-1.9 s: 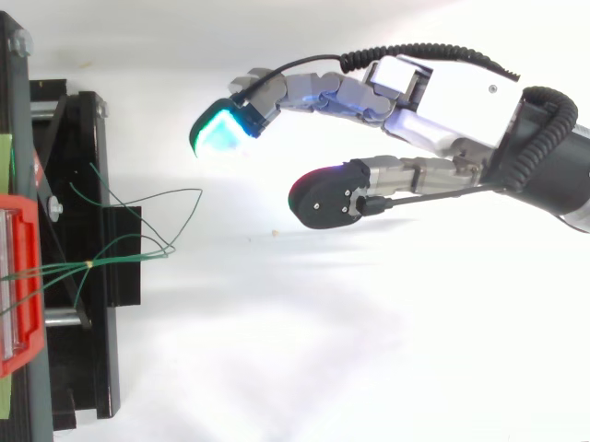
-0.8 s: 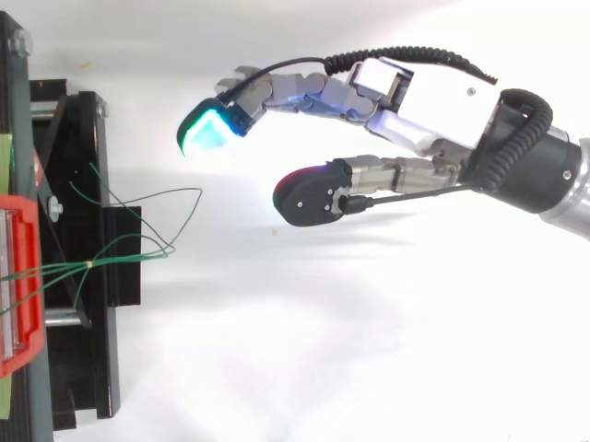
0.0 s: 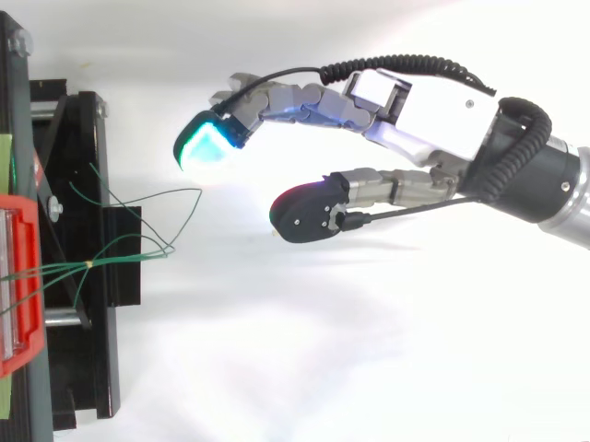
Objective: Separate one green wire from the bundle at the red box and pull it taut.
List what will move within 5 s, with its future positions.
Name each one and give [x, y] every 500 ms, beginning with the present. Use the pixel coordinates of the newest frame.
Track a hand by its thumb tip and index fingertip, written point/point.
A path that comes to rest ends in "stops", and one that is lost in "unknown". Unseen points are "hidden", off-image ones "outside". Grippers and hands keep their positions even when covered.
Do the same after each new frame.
robot hand with glowing fingertips: [270, 210]/[188, 173] [316, 211]/[242, 191] [253, 226]/[181, 196] [203, 254]/[137, 215] [171, 299]/[117, 254] [138, 343]/[97, 293] [133, 359]/[94, 308] [138, 333]/[111, 294] [133, 321]/[111, 284] [123, 326]/[106, 288] [112, 298]/[107, 268]

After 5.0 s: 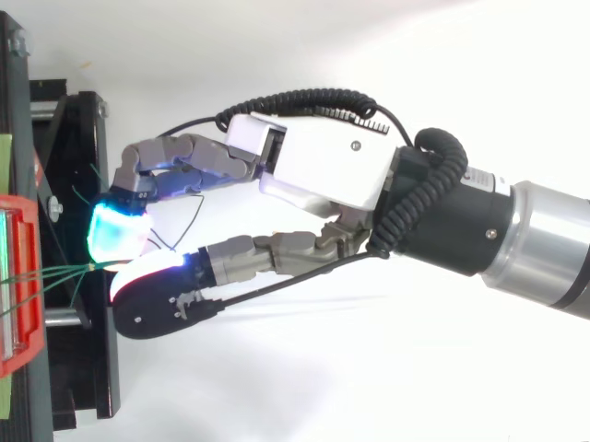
green wire bundle: [103, 253] [104, 257] [104, 254] [103, 261] [102, 267] [101, 274] [103, 268] [105, 264] [109, 263] [113, 255] [118, 247]
robot hand with glowing fingertips: [112, 298]/[107, 268] [108, 309]/[104, 274] [112, 311]/[100, 276] [106, 324]/[96, 288] [100, 336]/[92, 300] [95, 348]/[88, 311] [87, 328]/[83, 308] [84, 315]/[83, 307] [81, 310]/[91, 303] [87, 311]/[94, 295] [92, 298]/[102, 287]

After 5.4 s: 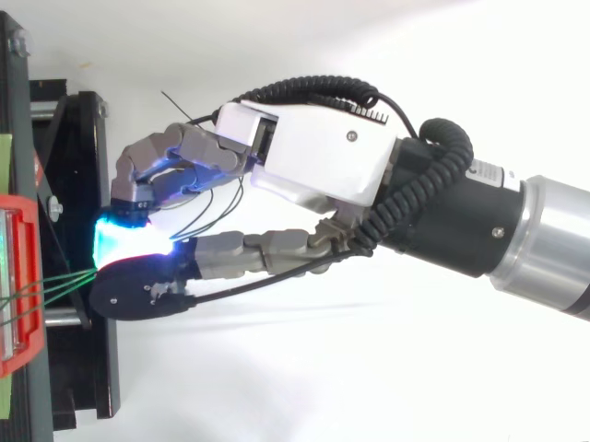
green wire bundle: [122, 241] [121, 252] [117, 261] [109, 265] [102, 265] [102, 268] [103, 265] [104, 274] [106, 286] [107, 292] [109, 291]
robot hand with glowing fingertips: [93, 277]/[112, 281] [97, 282]/[117, 276] [107, 289]/[122, 274] [106, 308]/[111, 285] [87, 326]/[82, 301] [82, 319]/[79, 299] [89, 300]/[90, 285] [89, 312]/[92, 299] [98, 331]/[93, 309] [102, 343]/[101, 318] [107, 343]/[110, 321]

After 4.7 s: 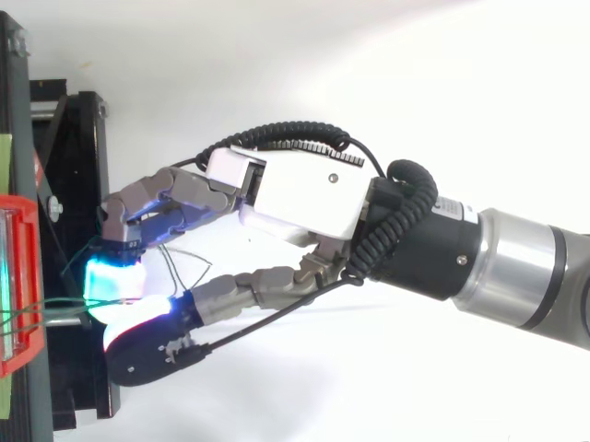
green wire bundle: [107, 294] [111, 290] [117, 288] [123, 285] [123, 288] [126, 287] [126, 283] [120, 290] [112, 292] [111, 299] [118, 312]
robot hand with glowing fingertips: [104, 348]/[104, 321] [111, 340]/[114, 318] [120, 331]/[125, 313] [130, 323]/[136, 307] [124, 329]/[132, 305] [124, 327]/[132, 306] [118, 310]/[133, 301] [122, 323]/[134, 303] [134, 330]/[138, 302] [126, 344]/[118, 308] [114, 363]/[102, 333]

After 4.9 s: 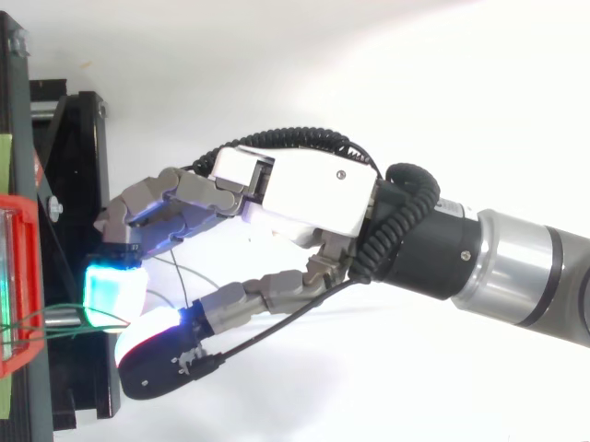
green wire bundle: [117, 310] [122, 320] [122, 319] [122, 318] [122, 318] [121, 319] [120, 318] [119, 317] [118, 316] [114, 314] [126, 320]
robot hand with glowing fingertips: [116, 363]/[103, 330] [105, 363]/[97, 347] [109, 365]/[101, 345] [112, 367]/[105, 344] [110, 353]/[107, 340] [103, 332]/[106, 336] [102, 334]/[104, 335] [102, 336]/[102, 333] [104, 344]/[101, 331] [111, 363]/[101, 330] [111, 362]/[98, 329]

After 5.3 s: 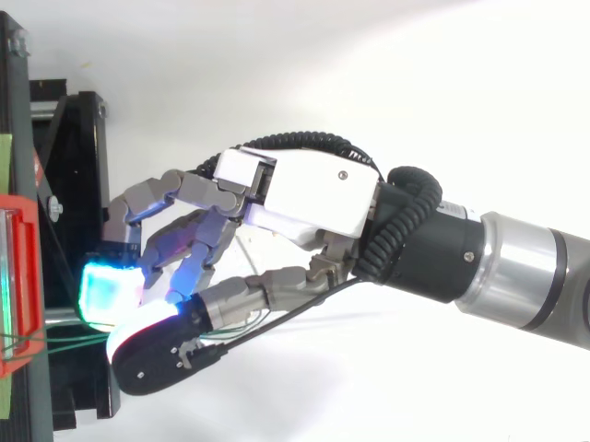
green wire bundle: [136, 324] [145, 325] [150, 331] [161, 322] [168, 323] [168, 328] [177, 319] [173, 321] [170, 316] [169, 311] [168, 311]
robot hand with glowing fingertips: [109, 357]/[97, 328] [114, 362]/[103, 334] [147, 350]/[143, 329] [152, 356]/[145, 331] [165, 366]/[154, 335] [166, 364]/[157, 335] [171, 369]/[162, 336] [170, 363]/[164, 334] [169, 357]/[163, 332] [168, 364]/[157, 337] [167, 367]/[157, 340]

